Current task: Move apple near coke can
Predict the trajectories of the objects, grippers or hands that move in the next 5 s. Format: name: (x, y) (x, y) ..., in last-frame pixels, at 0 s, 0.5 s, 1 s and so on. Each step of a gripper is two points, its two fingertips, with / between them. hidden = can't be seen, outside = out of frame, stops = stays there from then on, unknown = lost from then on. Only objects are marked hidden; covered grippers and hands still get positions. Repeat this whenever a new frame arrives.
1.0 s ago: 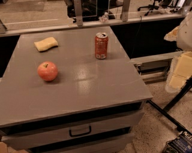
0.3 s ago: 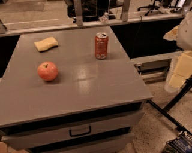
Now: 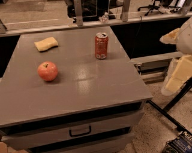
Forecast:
robot gripper: (160, 40)/(164, 93) (151, 50)/(156, 100) (130, 56)/(137, 101) (124, 57)/(128, 101) (118, 58)/(118, 102) (105, 57)/(100, 99) (95, 57)/(84, 96) (88, 58)/(72, 94) (80, 58)/(60, 91) (74, 57)/(53, 90) (67, 56)/(45, 89)

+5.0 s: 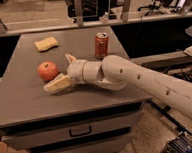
red apple: (48, 71) (48, 70) (51, 69) (60, 69) (82, 70) (94, 64) (102, 62) (104, 62) (104, 61) (102, 60) (102, 60)
robot gripper: (67, 56)/(45, 89) (55, 58)/(42, 80) (53, 60)/(43, 76) (63, 60)/(53, 75) (87, 61)/(73, 76) (100, 57)/(85, 70) (108, 54)/(93, 66) (110, 55)/(95, 66) (109, 54)/(95, 65) (109, 54)/(94, 65) (113, 55)/(92, 69)

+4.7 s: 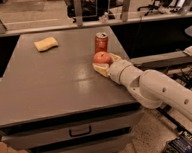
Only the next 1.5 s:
robot gripper: (109, 54)/(93, 65) (115, 56)/(91, 72) (120, 57)/(89, 79) (124, 57)/(88, 83)

